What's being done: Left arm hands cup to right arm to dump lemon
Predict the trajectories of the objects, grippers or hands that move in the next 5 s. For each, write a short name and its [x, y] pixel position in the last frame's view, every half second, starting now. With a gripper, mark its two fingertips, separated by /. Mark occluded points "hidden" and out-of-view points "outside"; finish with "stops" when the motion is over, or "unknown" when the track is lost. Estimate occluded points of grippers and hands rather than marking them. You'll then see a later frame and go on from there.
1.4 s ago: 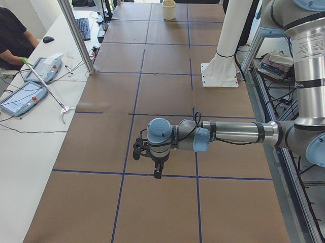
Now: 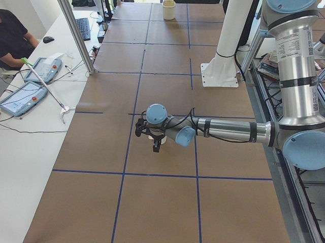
white cup with handle: [159, 138] [159, 138] [159, 133] [158, 119] [157, 105] [158, 91] [161, 76] [164, 61] [167, 57] [170, 53] [172, 50]
robot's left gripper: [158, 149]/[161, 134] [158, 146]/[160, 132] [159, 146]/[160, 136] [161, 136]/[161, 135] [161, 114]/[161, 113] [163, 89]/[163, 89] [168, 69]/[167, 69] [170, 63]/[170, 63] [171, 60]/[171, 60] [175, 54]/[175, 53] [179, 52]/[179, 51]
robot's right gripper: outside outside outside outside [171, 1]/outside [166, 10]/[163, 9] [162, 31]/[159, 29] [168, 45]/[163, 42] [177, 51]/[170, 46] [179, 53]/[172, 47] [180, 54]/[173, 48]

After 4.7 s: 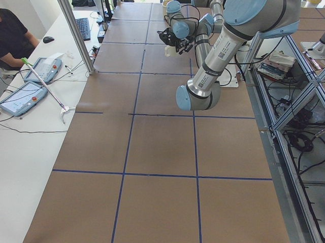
robot's left gripper: [177, 52]/[177, 52] [180, 51]/[180, 51] [180, 50]/[180, 49] [181, 50]/[178, 46] [180, 47]/[173, 39] [176, 48]/[168, 39] [175, 50]/[167, 41] [176, 52]/[168, 43] [176, 53]/[168, 44] stops
robot's right gripper: [179, 54]/[173, 48] [180, 54]/[173, 48] [180, 54]/[173, 47] [179, 54]/[173, 47] [179, 53]/[173, 47] [174, 49]/[170, 42] [168, 37]/[166, 32] [167, 23]/[166, 20] [165, 16]/[165, 16] [166, 9]/[166, 11] [166, 1]/[166, 6]

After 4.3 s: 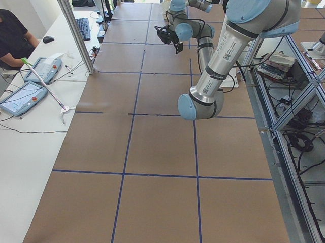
white cup with handle: hidden hidden [167, 4] [167, 4] [168, 3] [168, 3] [168, 2] [168, 2] [168, 2] [165, 5] [160, 8]
robot's right gripper: [165, 12]/[165, 13] [167, 4]/[167, 8] outside/[165, 6] outside/[164, 4] outside/[167, 0] outside outside outside outside/[169, 3] outside/[164, 9] [157, 7]/[158, 14]

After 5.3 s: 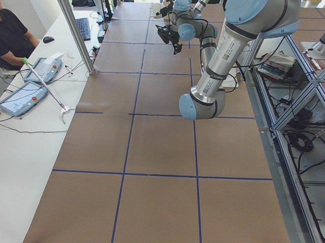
white cup with handle: [157, 11] [153, 20] [156, 30] [164, 40] [167, 44] [168, 45] [169, 45] [169, 46] [169, 46] [170, 45] [171, 43]
robot's left gripper: [174, 54]/[167, 45] [174, 53]/[168, 43] [175, 50]/[170, 39] [173, 46]/[169, 35] [171, 46]/[167, 36] [172, 47]/[168, 38] [174, 49]/[171, 40] [174, 49]/[171, 43] [174, 49]/[172, 44] [173, 48]/[173, 46] [174, 47]/[174, 46]
robot's right gripper: [155, 14]/[156, 17] [153, 27]/[152, 26] [156, 37]/[154, 34] [167, 50]/[164, 44] [171, 54]/[168, 47] [172, 54]/[168, 47] [171, 53]/[168, 46] [171, 53]/[168, 46] stops

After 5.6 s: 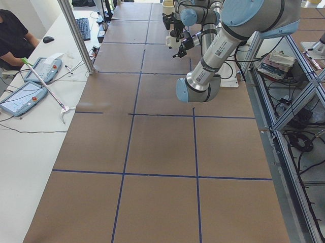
white cup with handle: [173, 41] [170, 54] [168, 66] [165, 82] [163, 101] [160, 120] [159, 132] [160, 136] [161, 139] hidden hidden
robot's left gripper: [177, 42]/[177, 42] [175, 50]/[175, 50] [171, 67]/[171, 66] [167, 83]/[167, 83] [162, 103]/[162, 102] [156, 126]/[156, 125] [159, 138]/[159, 137] [160, 142]/[160, 140] [159, 147]/[160, 136] [151, 156]/[155, 140] [159, 163]/[162, 145]
robot's right gripper: [173, 56]/[169, 48] [171, 54]/[168, 46] [164, 52]/[161, 44] [153, 47]/[150, 39] [149, 36]/[147, 30] [152, 24]/[150, 20] [155, 21]/[154, 17] [156, 20]/[155, 16] [159, 14]/[158, 10] [167, 6]/[165, 3] [174, 5]/[173, 1]

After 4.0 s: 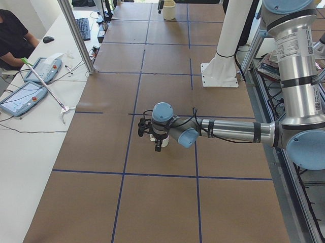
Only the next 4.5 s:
robot's left gripper: [158, 148]/[159, 136] [150, 158]/[155, 141] [160, 164]/[163, 145] [167, 170]/[169, 151] [166, 173]/[168, 154] [163, 174]/[165, 156] [162, 172]/[165, 153] [163, 173]/[164, 155] [167, 175]/[168, 157] [166, 171]/[166, 153]
robot's right gripper: [159, 13]/[158, 10] [168, 5]/[166, 2] [174, 5]/[173, 1] [175, 4]/[174, 1] [176, 1]/outside outside stops

